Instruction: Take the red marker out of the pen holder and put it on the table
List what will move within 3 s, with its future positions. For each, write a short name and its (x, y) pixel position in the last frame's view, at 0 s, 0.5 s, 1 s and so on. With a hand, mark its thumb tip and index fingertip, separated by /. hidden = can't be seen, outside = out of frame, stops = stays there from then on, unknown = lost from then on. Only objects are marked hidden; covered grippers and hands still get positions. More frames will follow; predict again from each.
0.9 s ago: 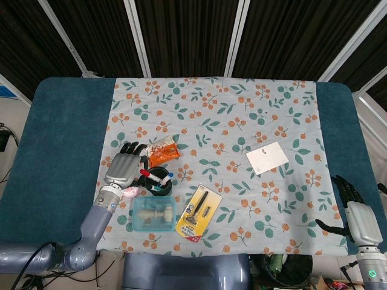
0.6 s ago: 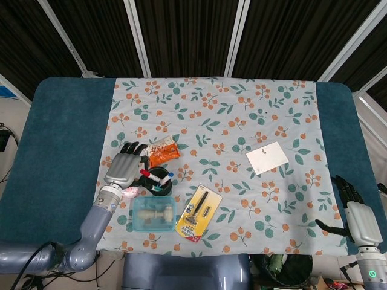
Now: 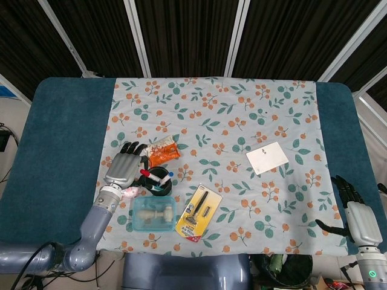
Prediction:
red-capped white marker: (153, 178) (153, 177) (152, 173) (126, 146) (119, 158) (120, 176) (121, 179)
left robot hand: (143, 178)/(146, 169) (143, 177)/(146, 169) (141, 173)/(145, 164) (116, 147)/(119, 139) (109, 158)/(111, 151) (116, 170)/(119, 146) (100, 180)/(102, 137)

